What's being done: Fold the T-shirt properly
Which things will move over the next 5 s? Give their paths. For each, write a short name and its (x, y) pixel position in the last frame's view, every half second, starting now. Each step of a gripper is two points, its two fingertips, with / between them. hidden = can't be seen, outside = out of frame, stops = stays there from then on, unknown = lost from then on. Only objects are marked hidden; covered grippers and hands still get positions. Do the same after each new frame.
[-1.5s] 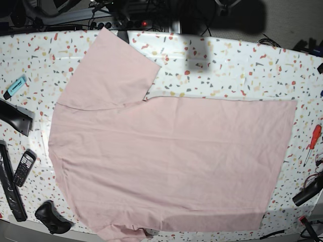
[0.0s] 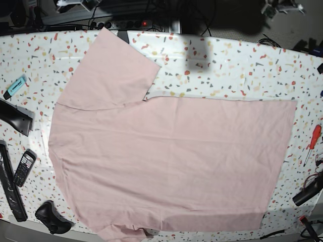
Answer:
robot's left gripper: (268, 18)/(260, 12) (284, 64)/(278, 55) (296, 99)/(292, 90) (284, 106)/(281, 97) (283, 112)/(280, 104) (281, 105)/(280, 104) stops
robot's right gripper: (108, 4)/(105, 6) (92, 40)/(89, 44) (78, 63)/(74, 66) (74, 64)/(71, 67) (69, 64)/(66, 67) (73, 61)/(62, 70) (81, 63)/(70, 78) (75, 57)/(68, 69) (89, 71)/(83, 83) (87, 65)/(83, 77) (87, 78)/(86, 78)

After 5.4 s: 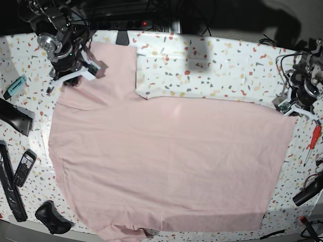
pink T-shirt: (160, 154) (159, 137) (161, 120) (163, 118) (158, 131) (158, 141) (160, 146) (161, 148) (162, 149) (162, 148) (159, 140)
robot's left gripper: (284, 105)/(283, 105) (282, 82)/(282, 81) (291, 63)/(291, 62) (293, 59)/(292, 58) (296, 95)/(295, 94) (296, 122)/(296, 121) (298, 136)/(298, 135) (295, 139)/(293, 137) (296, 148)/(291, 145) (282, 133)/(282, 133) (276, 104)/(276, 104)
robot's right gripper: (73, 89)/(73, 89) (73, 63)/(72, 63) (66, 40)/(66, 40) (68, 42)/(68, 42) (49, 79)/(49, 79) (61, 107)/(61, 107) (68, 129)/(67, 129) (71, 132)/(63, 135) (77, 138)/(73, 139) (90, 125)/(89, 125) (85, 97)/(85, 97)

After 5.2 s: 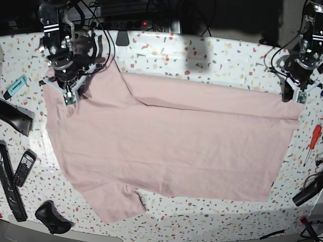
pink T-shirt: (158, 136) (155, 133) (154, 133) (154, 133) (154, 132) (154, 124) (155, 111) (155, 104) stops
robot's left gripper: (276, 94)/(275, 94) (274, 86)/(274, 86) (290, 97)/(285, 87) (289, 101)/(285, 91) (284, 98)/(283, 97) (285, 73)/(285, 72) (285, 58)/(285, 58) (286, 50)/(286, 49) (296, 57)/(294, 48) (312, 134)/(304, 126) (299, 168)/(290, 167)
robot's right gripper: (80, 88)/(80, 88) (66, 88)/(66, 88) (66, 90)/(66, 90) (65, 93)/(65, 93) (65, 92)/(65, 92) (67, 77)/(67, 77) (69, 57)/(68, 57) (69, 52)/(68, 53) (70, 67)/(66, 68) (68, 108)/(58, 110) (66, 138)/(56, 138)

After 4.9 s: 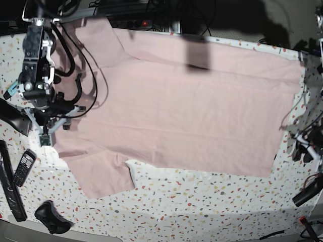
pink T-shirt: (156, 102) (156, 102) (156, 102) (156, 102) (156, 102) (156, 102) (156, 102) (156, 103) (156, 103) (157, 99) (158, 85)
robot's left gripper: (303, 165)/(294, 163) (285, 169)/(277, 170) (274, 162)/(266, 163) (263, 158)/(259, 158) (260, 156)/(259, 156) (260, 156)/(259, 156) (260, 156)/(259, 156) (260, 156)/(259, 156) (268, 159)/(267, 159) (281, 159)/(281, 159) (294, 143)/(293, 143)
robot's right gripper: (65, 134)/(55, 135) (69, 136)/(60, 136) (70, 134)/(60, 134) (68, 140)/(59, 141) (67, 156)/(53, 157) (65, 169)/(50, 167) (65, 154)/(51, 152) (62, 149)/(61, 149) (69, 156)/(68, 156) (51, 153)/(50, 153) (47, 126)/(46, 126)

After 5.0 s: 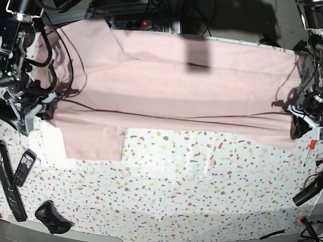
pink T-shirt: (158, 85) (157, 74) stops
robot's left gripper: (294, 143)/(293, 143) (291, 121)/(290, 121) (300, 115)/(288, 112) (304, 131)/(292, 129) (292, 128)/(279, 127) stops
robot's right gripper: (47, 126)/(46, 126) (34, 105)/(33, 105) (45, 94)/(33, 95) (58, 141)/(47, 141) (76, 146)/(66, 146) (70, 139)/(68, 139) (72, 155)/(71, 155) (72, 131)/(59, 134) (66, 135)/(55, 135) (66, 133)/(66, 133) (76, 129)/(76, 129)

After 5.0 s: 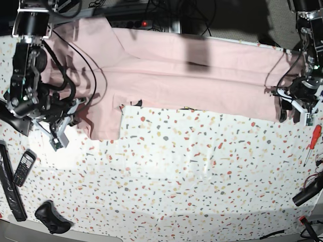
robot's left gripper: (292, 127)/(280, 126) (292, 126)/(280, 125) (292, 126)/(280, 125) (292, 126)/(280, 125) (292, 127)/(280, 125) (291, 124)/(279, 122) (291, 124)/(279, 122) (291, 124)/(279, 122) (304, 113)/(292, 112) (304, 97)/(295, 98) (295, 94)/(288, 96)
robot's right gripper: (76, 129)/(76, 129) (105, 96)/(105, 96) (119, 73)/(118, 73) (145, 60)/(145, 60) (146, 64)/(136, 75) (112, 93)/(102, 100) (91, 102)/(82, 108) (73, 87)/(64, 93) (80, 83)/(71, 89) stops

